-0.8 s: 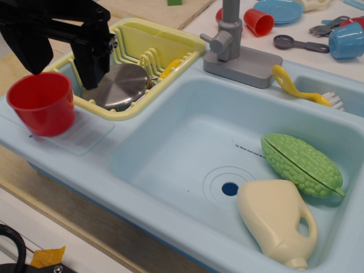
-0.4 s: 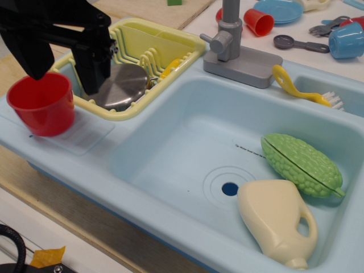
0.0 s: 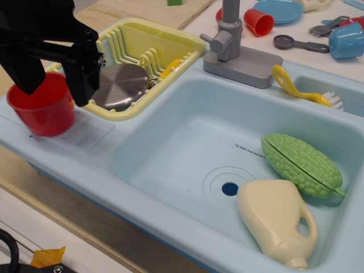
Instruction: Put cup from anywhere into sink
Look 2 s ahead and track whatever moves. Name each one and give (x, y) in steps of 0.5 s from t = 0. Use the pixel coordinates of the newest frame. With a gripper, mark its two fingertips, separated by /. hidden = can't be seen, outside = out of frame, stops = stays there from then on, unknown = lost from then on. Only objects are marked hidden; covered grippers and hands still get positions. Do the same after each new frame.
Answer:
red plastic cup: (42, 104) (42, 104) (41, 105) (100, 104) (160, 103)
black robot gripper: (29, 92)/(82, 105) (40, 109)/(78, 117) (53, 115)/(68, 119) (113, 113)/(128, 117) (173, 111)/(188, 116)

